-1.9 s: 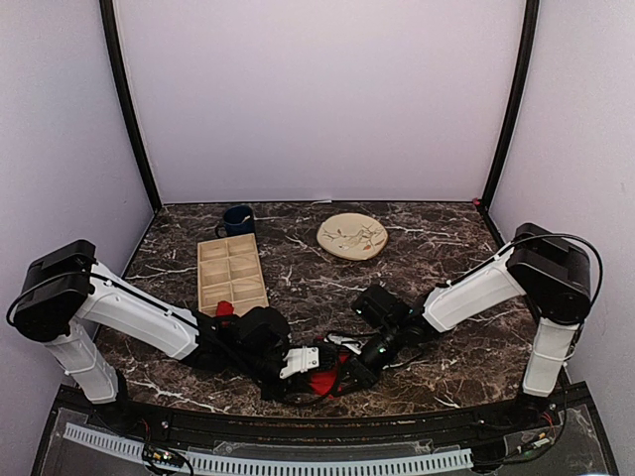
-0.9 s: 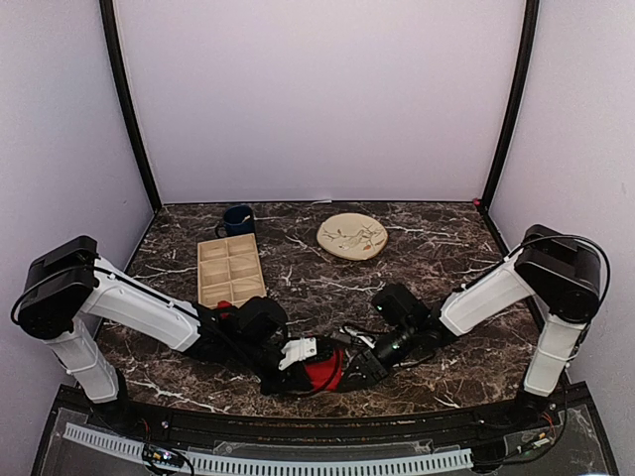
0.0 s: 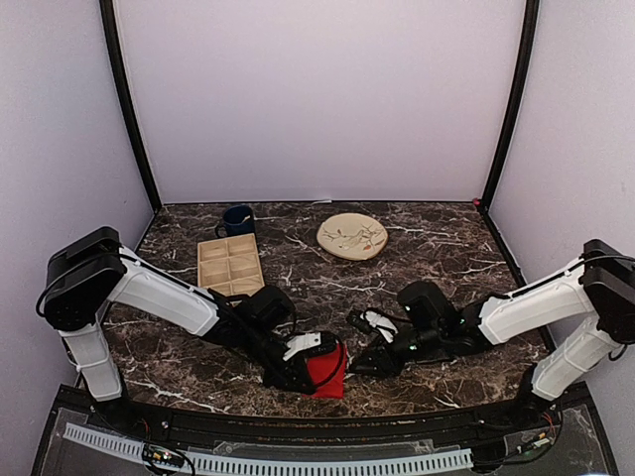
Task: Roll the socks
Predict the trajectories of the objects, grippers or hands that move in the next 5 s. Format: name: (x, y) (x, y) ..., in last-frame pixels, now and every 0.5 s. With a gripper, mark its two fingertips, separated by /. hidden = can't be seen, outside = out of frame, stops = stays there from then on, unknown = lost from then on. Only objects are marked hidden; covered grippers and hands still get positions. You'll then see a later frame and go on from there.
robot's left gripper: (312, 389)/(312, 392) (314, 392)/(314, 394) (314, 393)/(313, 394) (313, 393)/(313, 395) (313, 395)/(312, 396) (312, 394)/(312, 397) (308, 386)/(308, 393) (302, 381)/(303, 387) (298, 372)/(300, 379) (297, 354)/(300, 365) (302, 362)/(304, 377)
robot's right gripper: (350, 370)/(356, 363) (350, 383)/(356, 370) (338, 400)/(343, 384) (335, 403)/(338, 387) (333, 404)/(335, 394) (332, 401)/(332, 400) (331, 397)/(331, 397) (331, 395)/(331, 395) stops

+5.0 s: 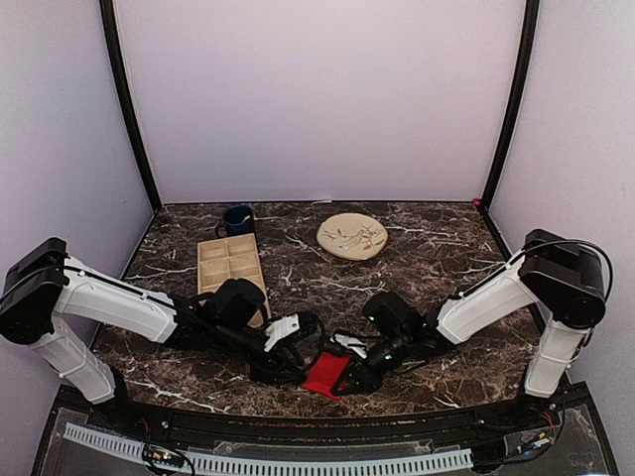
robot's left gripper: (303, 363)/(305, 378) (313, 367)/(314, 386) (314, 381)/(314, 398) (316, 381)/(316, 396) (317, 386)/(317, 393) (317, 387)/(317, 393) (316, 384)/(317, 390) (315, 383)/(315, 388) (316, 384)/(317, 389) (318, 386)/(318, 390) (316, 390)/(316, 393)
robot's right gripper: (334, 392)/(334, 392) (335, 395)/(335, 395) (336, 397)/(336, 397) (336, 398)/(337, 397) (337, 398)/(337, 398) (338, 398)/(339, 395) (344, 388)/(347, 384) (354, 374)/(359, 370) (359, 369)/(365, 361) (353, 386)/(359, 372) (340, 396)/(345, 379)

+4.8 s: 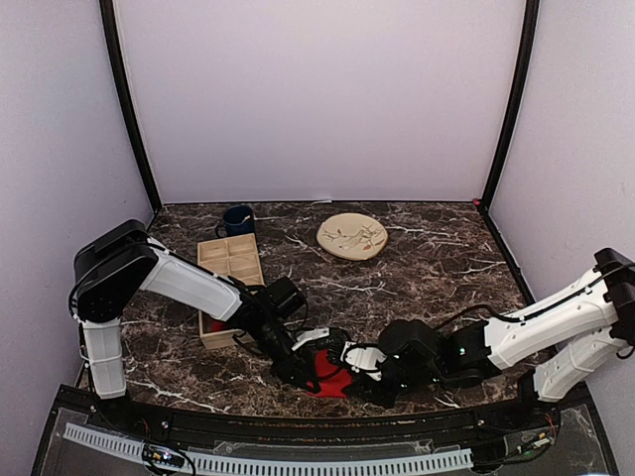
robot's left gripper: (317, 388)/(317, 392) (315, 391)/(315, 394) (315, 391)/(315, 394) (316, 391)/(316, 394) (315, 389)/(314, 395) (307, 382)/(308, 389) (300, 375)/(301, 382) (295, 368)/(298, 376) (294, 357)/(297, 367) (302, 369)/(304, 382) (308, 366)/(309, 382)
robot's right gripper: (343, 391)/(349, 375) (338, 397)/(342, 380) (335, 397)/(338, 384) (336, 398)/(337, 392) (334, 397)/(335, 395) (332, 395)/(332, 394) (331, 394)/(332, 393) (331, 393)/(332, 392) (335, 390)/(336, 390) stops

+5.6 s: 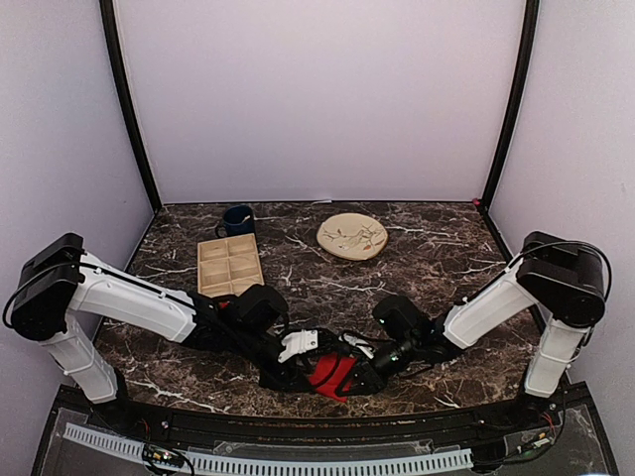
robot's left gripper: (312, 372)/(312, 389) (317, 372)/(316, 390) (320, 376)/(319, 393) (319, 380)/(318, 397) (317, 384)/(317, 398) (318, 388)/(317, 396) (319, 390)/(318, 396) stops
robot's right gripper: (338, 393)/(338, 393) (339, 396)/(339, 395) (339, 397)/(339, 397) (339, 398)/(339, 397) (339, 398)/(339, 397) (339, 398)/(340, 398) (340, 399)/(342, 396) (346, 396)/(349, 392) (356, 389)/(359, 386) (371, 376)/(377, 372) (371, 381)/(377, 373)

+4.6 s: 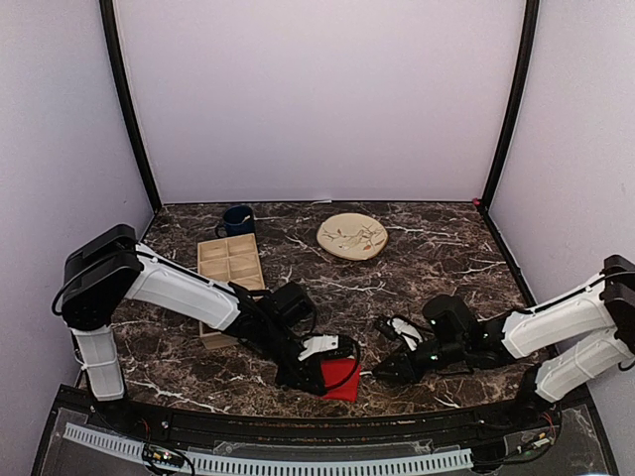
robot's left gripper: (324, 390)/(323, 394) (323, 390)/(323, 393) (322, 391)/(322, 393) (321, 392)/(321, 394) (320, 392)/(320, 395) (320, 392)/(320, 396) (317, 388)/(317, 394) (314, 379)/(314, 385) (307, 369)/(309, 378) (304, 353)/(307, 368) (317, 362)/(317, 382)
robot's right gripper: (373, 373)/(379, 368) (370, 384)/(376, 375) (354, 394)/(360, 381) (344, 404)/(350, 387) (343, 402)/(347, 389) (344, 398)/(344, 397) (344, 396)/(344, 395) (345, 395)/(346, 394) (348, 394)/(349, 394) stops

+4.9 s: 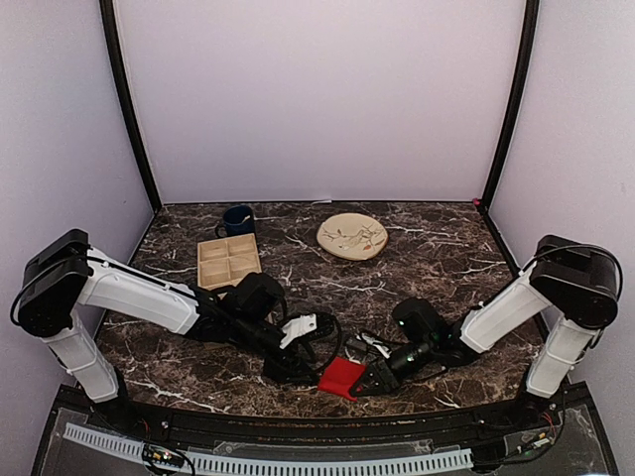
robot's left gripper: (316, 361)/(317, 380) (325, 366)/(324, 388) (330, 380)/(326, 401) (330, 386)/(327, 403) (331, 388)/(329, 399) (334, 389)/(332, 395) (334, 382)/(333, 387) (335, 381)/(334, 386) stops
robot's right gripper: (351, 393)/(351, 392) (352, 395)/(352, 395) (353, 397)/(353, 396) (354, 398)/(354, 397) (354, 399)/(354, 399) (354, 400)/(356, 399) (359, 384)/(363, 382) (371, 361)/(377, 357) (373, 368)/(381, 359) (363, 386)/(372, 371) (354, 391)/(362, 374)

